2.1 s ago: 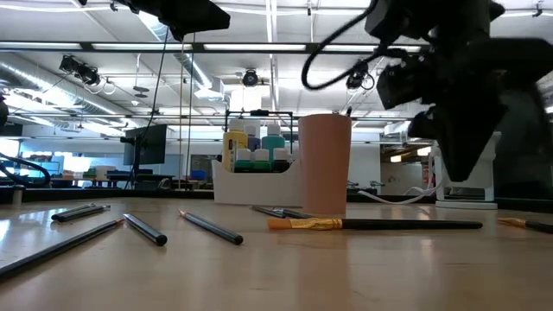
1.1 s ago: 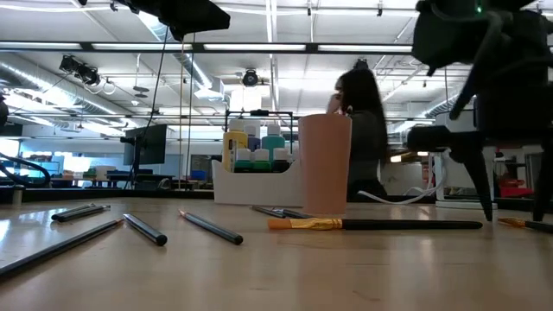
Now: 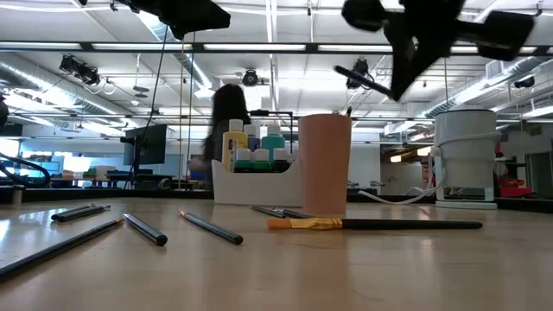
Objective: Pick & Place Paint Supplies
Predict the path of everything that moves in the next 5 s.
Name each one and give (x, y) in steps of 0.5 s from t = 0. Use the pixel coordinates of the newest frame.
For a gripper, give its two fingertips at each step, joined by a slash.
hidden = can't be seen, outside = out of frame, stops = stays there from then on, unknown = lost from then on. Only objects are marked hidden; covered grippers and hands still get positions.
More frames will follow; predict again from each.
thin paintbrush with gold ferrule: (370, 84) (346, 82) (347, 67) (350, 81) (353, 99) (328, 97) (318, 95) (314, 149) (311, 206) stops
pink cup: (324, 164) (324, 164) (324, 164) (329, 164) (335, 164) (327, 163) (318, 163) (306, 163) (295, 162) stops
robot's right gripper: (395, 100)/(395, 100) (361, 65)/(361, 65) (364, 49)/(364, 49) (364, 58)/(364, 58) (356, 83)/(354, 82) (333, 78)/(329, 75) (328, 72)/(325, 68) (323, 51)/(320, 46) (319, 29)/(318, 25) (351, 102)/(351, 102) (356, 169)/(356, 169)

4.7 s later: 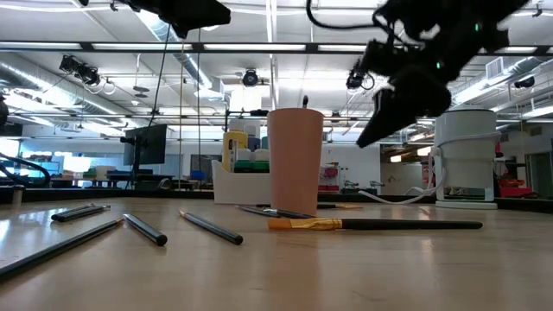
thin paintbrush with gold ferrule: (309, 206) (309, 206) (309, 206) (315, 201) (319, 180) (311, 101) (275, 66) (271, 68) (272, 69) (280, 35) (298, 31)
robot's left gripper: (230, 20)/(229, 14) (230, 17)/(230, 12) (230, 18)/(230, 12) (230, 18)/(230, 12) (230, 17)/(230, 11) (235, 13)/(235, 6) (273, 37)/(273, 14) (294, 68)/(294, 42) (294, 57)/(294, 55) outside (318, 1)/outside
robot's right gripper: (358, 144)/(357, 144) (358, 176)/(358, 176) (363, 210)/(363, 208) (363, 213)/(362, 213) (371, 185)/(371, 185) (345, 76)/(345, 76) (312, 44)/(312, 44) (303, 36)/(303, 36) (301, 34)/(300, 32) (324, 47)/(324, 45) (330, 45)/(329, 46)

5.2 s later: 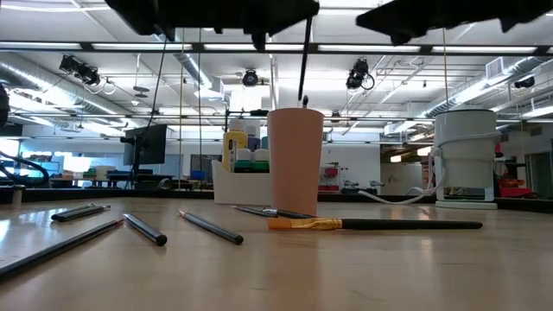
thin paintbrush with gold ferrule: (307, 43) (311, 57) (310, 71) (307, 89) (298, 134) stops
small black brush with silver ferrule: (73, 212) (73, 212) (73, 212) (73, 212) (73, 212) (73, 212) (73, 212) (73, 212) (79, 196) (85, 177) (92, 158)
robot's left gripper: (317, 8)/(317, 6) (321, 32)/(322, 30) (320, 48)/(322, 46) (317, 46)/(320, 41) (297, 5)/outside (239, 47)/(238, 39) (146, 130)/(157, 122) (86, 192)/(106, 190) (87, 211)/(106, 206) (80, 214)/(84, 213) (121, 175)/(121, 175)
robot's right gripper: (355, 22)/(355, 23) (376, 33)/(375, 35) (375, 39)/(374, 41) (375, 40)/(373, 48) (377, 23)/(373, 37) (377, 23)/(373, 35) (368, 32)/(363, 47) stops

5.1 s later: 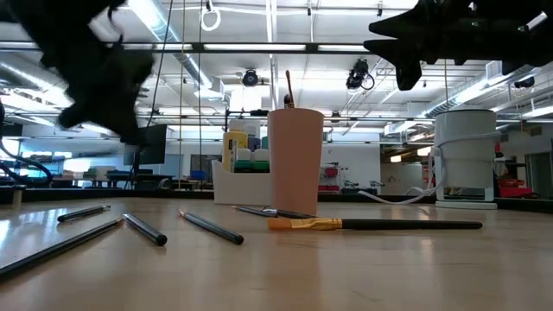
small black brush with silver ferrule: (93, 155) (186, 129) (278, 103) (292, 131) (291, 144) (292, 151) (292, 157) stops
small black brush with silver ferrule: (84, 213) (84, 213) (84, 213) (84, 213) (84, 213) (84, 213) (84, 213) (74, 212) (63, 210) (65, 202) (117, 162)
robot's left gripper: (145, 143)/(146, 143) outside (300, 27)/(300, 27) (307, 82)/(308, 81) (302, 80)/(307, 78) (283, 45)/(290, 40) (207, 92)/(215, 86) (106, 188)/(118, 188) (103, 205)/(113, 207) (117, 204)/(117, 204) (177, 148)/(178, 148)

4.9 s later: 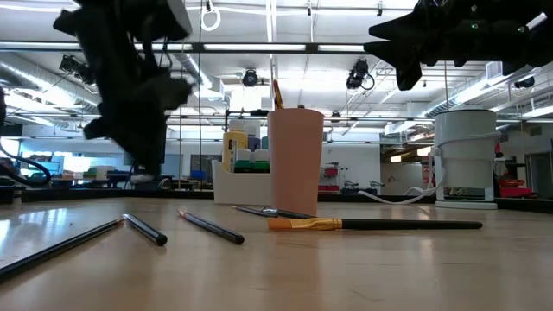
small black brush with silver ferrule: (102, 179) (177, 95) (212, 69) (246, 42) (281, 16) (284, 63) (287, 110) (293, 157) stops
robot's left gripper: (157, 172)/(158, 172) (221, 61)/(221, 61) (237, 17)/(237, 17) outside outside (306, 43)/(306, 43) (301, 84)/(302, 83) (299, 86)/(303, 84) (279, 15)/(284, 10) (261, 26)/(259, 5) (264, 105)/(262, 88)

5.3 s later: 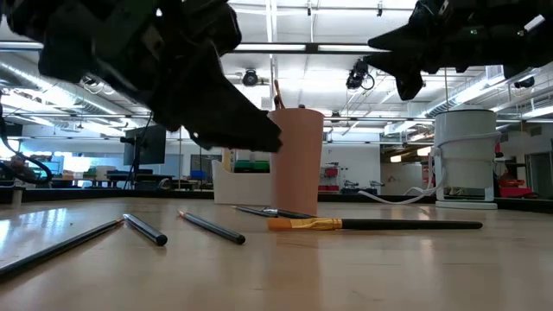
wide paintbrush with orange bristles: (375, 225) (375, 225) (375, 225) (376, 225) (371, 214) (340, 139) (318, 31) (294, 51) (270, 70) stops
robot's left gripper: (277, 147)/(274, 136) (283, 193)/(283, 183) (280, 207)/(280, 201) (283, 223)/(282, 221) (279, 242)/(279, 242) (254, 127)/(253, 127) (247, 7)/(246, 7) (239, 36)/(239, 37) (242, 40)/(241, 40) (241, 33)/(241, 33) (240, 27)/(239, 27)
robot's right gripper: (367, 44)/(363, 59) (363, 57)/(359, 71) stops

